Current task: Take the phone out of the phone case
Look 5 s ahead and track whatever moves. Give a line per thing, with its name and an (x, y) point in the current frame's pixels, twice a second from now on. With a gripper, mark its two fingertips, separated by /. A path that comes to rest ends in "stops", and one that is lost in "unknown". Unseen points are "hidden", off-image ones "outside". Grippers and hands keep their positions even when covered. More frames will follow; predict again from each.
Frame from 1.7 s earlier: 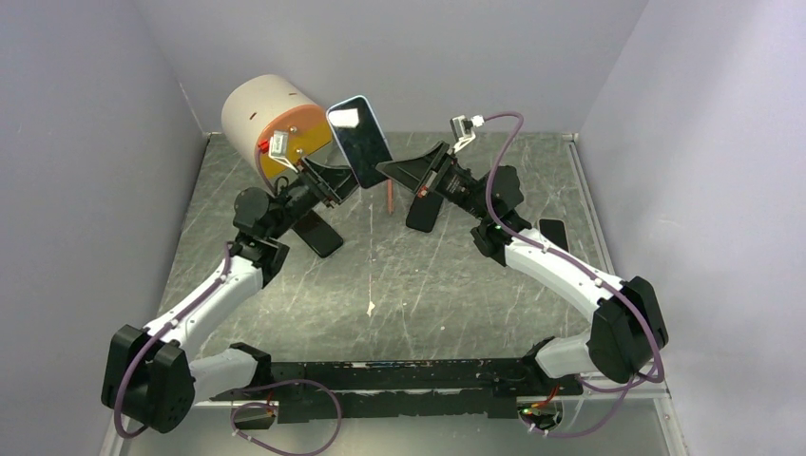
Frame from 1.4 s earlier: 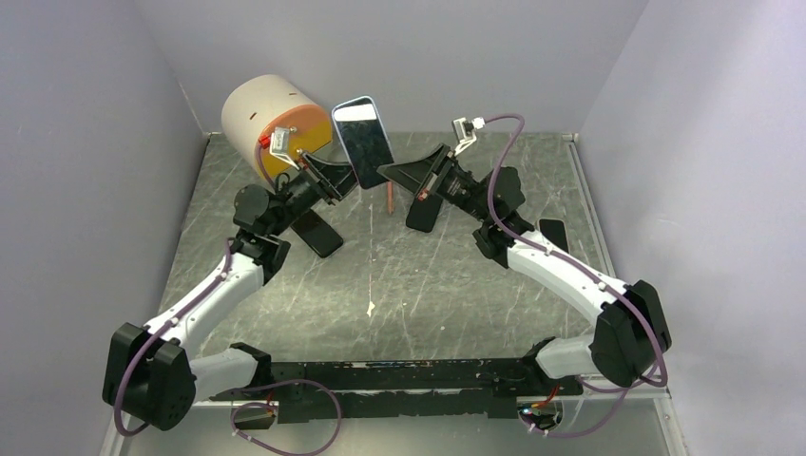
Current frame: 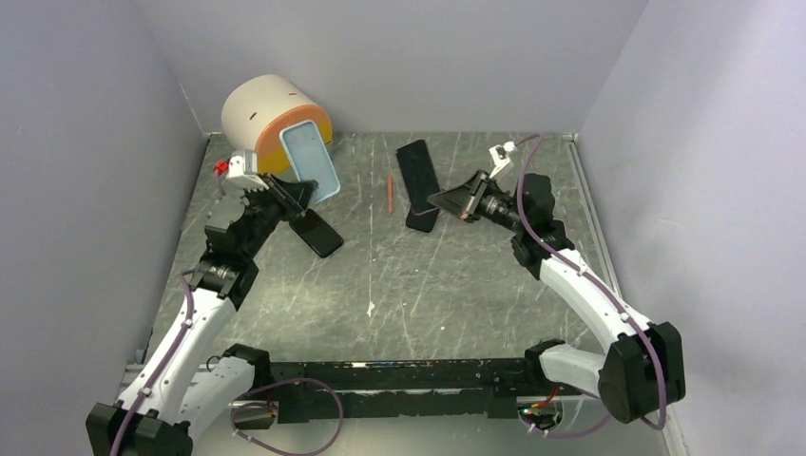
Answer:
light blue phone case: (310, 163) (330, 204) (336, 217) (336, 218) (336, 218) (340, 216) (345, 214) (353, 214) (361, 219) (378, 226) (457, 230)
black phone: (418, 176) (477, 182) stops
robot's left gripper: (312, 181)/(315, 181) (330, 230)/(332, 230) (333, 235)/(335, 235) (333, 236)/(335, 235) (334, 235)/(336, 234) (338, 232)/(340, 232) (342, 232)/(344, 231) (349, 231)/(351, 230) (354, 232)/(356, 231) (344, 234)/(357, 232) (304, 228)/(332, 229)
robot's right gripper: (430, 197)/(430, 197) (489, 197)/(490, 198) (487, 194)/(487, 195) (481, 192)/(485, 198) (493, 191)/(506, 204) (468, 205)/(487, 215) (398, 221)/(417, 224) (370, 220)/(384, 221) (370, 216)/(371, 216) (388, 223)/(388, 223) (468, 229)/(469, 229)

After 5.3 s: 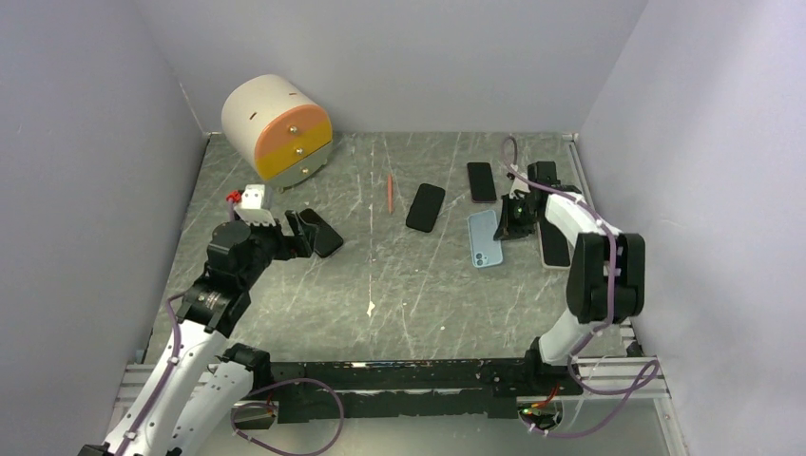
phone in cream case: (554, 243) (554, 243) (554, 243) (554, 243) (554, 243) (554, 243) (554, 243) (549, 241) (525, 232) (461, 226) (429, 227)
robot's left gripper: (280, 225)/(315, 226) (276, 223)/(312, 224) (279, 222)/(313, 223) (279, 221)/(314, 223) (276, 220)/(311, 222) (275, 219)/(310, 222) (276, 220)/(311, 223) (277, 220)/(311, 223) (288, 225)/(321, 227) (312, 228)/(340, 225) (331, 228)/(354, 218)
robot's right gripper: (497, 237)/(498, 238) (500, 235)/(500, 235) (504, 232)/(504, 232) (503, 228)/(518, 231) (542, 225)/(567, 231) (537, 234)/(569, 243) (540, 242)/(571, 247) (537, 240)/(563, 243) (518, 224)/(544, 227) (448, 224)/(474, 221) (381, 235)/(404, 226)

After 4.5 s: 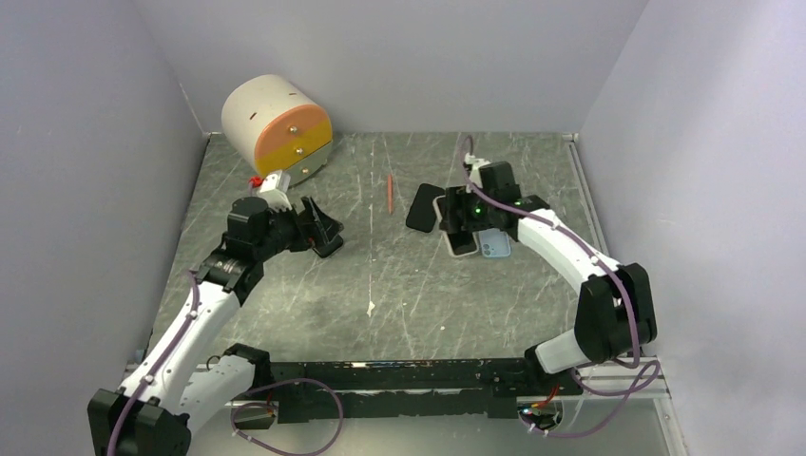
phone in cream case: (456, 225) (426, 228) (397, 230) (370, 232) (359, 215) (349, 197) (351, 186) (354, 184) (357, 182) (363, 184) (359, 189)
robot's left gripper: (313, 229)/(341, 225) (332, 227)/(355, 217) (349, 227)/(368, 217) (361, 222)/(365, 220) (346, 203)/(348, 202) (338, 187)/(340, 185) (340, 176)/(341, 175) (344, 178)/(345, 176) (348, 174)/(348, 172) (354, 174)/(354, 172) (354, 183)/(354, 181)
robot's right gripper: (442, 225)/(467, 222) (378, 237)/(401, 227) (358, 243)/(380, 229) (353, 239)/(375, 223) (367, 221)/(392, 202) (394, 215)/(415, 203) (381, 222)/(391, 213) (374, 219)/(378, 209) (374, 214)/(376, 209) (377, 218)/(379, 212) (391, 219)/(393, 211)

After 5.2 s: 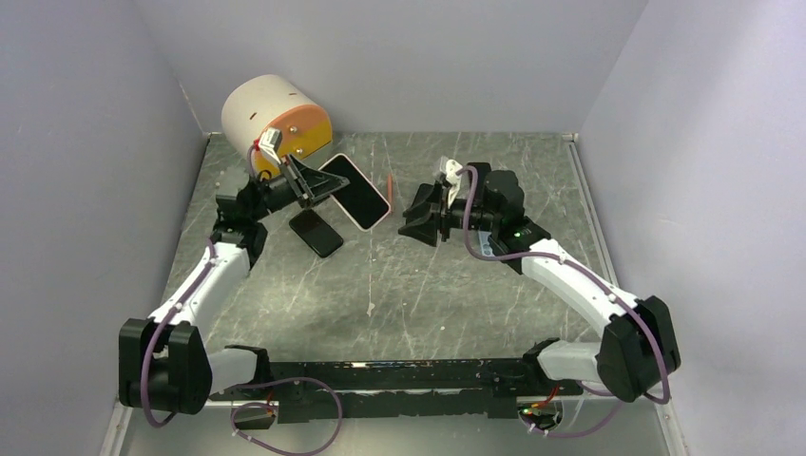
phone in cream case: (354, 191) (351, 201) (348, 209) (346, 213) (342, 215) (339, 216) (338, 217) (338, 219) (338, 220) stops
robot's left gripper: (348, 181)/(348, 180) (349, 190)/(350, 190) (348, 198)/(349, 199) (347, 202)/(347, 203) (346, 206)/(346, 208) (345, 207)/(345, 209) (340, 205)/(341, 207) (341, 207)/(341, 209) (341, 208)/(342, 211) stops
robot's right gripper: (399, 230)/(403, 215) (390, 235)/(391, 214) (373, 243)/(372, 225) (370, 247)/(368, 239) (368, 252)/(366, 246) (366, 251)/(366, 249) (372, 259)/(370, 242) (361, 252)/(359, 239) (361, 249)/(359, 241) (366, 246)/(363, 239) (370, 239)/(370, 237)

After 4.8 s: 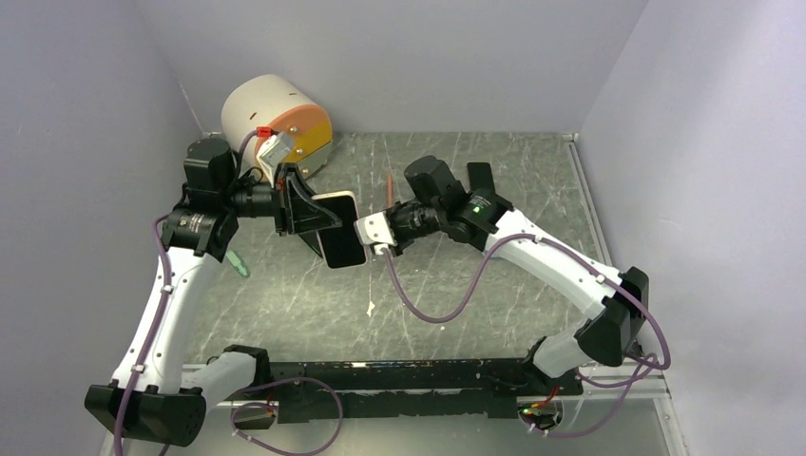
phone in cream case: (339, 229) (338, 221) (336, 212) (337, 214) (338, 216) (339, 221) (340, 225) (339, 237) (339, 232) stops
robot's left gripper: (342, 217)/(342, 220) (335, 206)/(337, 208) (336, 200)/(337, 202) (339, 202)/(340, 204) (341, 205)/(341, 207) (344, 211)/(344, 214) (346, 216)/(346, 219) (344, 226)/(344, 229) (343, 219)/(343, 222) stops
robot's right gripper: (363, 238)/(363, 238) (385, 233)/(386, 215) (375, 237)/(375, 198) (368, 247)/(365, 217) (362, 245)/(360, 234) (365, 245)/(364, 243) (364, 249)/(363, 246) (363, 242)/(363, 242) (374, 257)/(371, 245) (367, 260)/(363, 246) (366, 256)/(365, 250)

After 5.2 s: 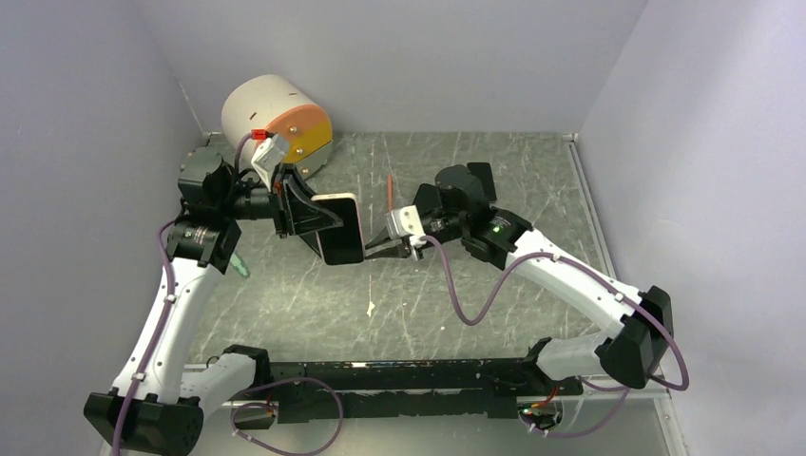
phone in cream case: (339, 229) (338, 222) (335, 215) (328, 206) (325, 197) (329, 190) stops
robot's left gripper: (344, 217)/(344, 220) (346, 211)/(345, 214) (345, 197)/(346, 200) (321, 190)/(323, 190) (318, 179)/(319, 178) (323, 175)/(324, 174) stops
robot's right gripper: (365, 255)/(363, 249) (358, 239)/(358, 234) (361, 228)/(363, 218) (378, 216)/(390, 198) (367, 216)/(377, 212) (361, 207)/(367, 207) stops

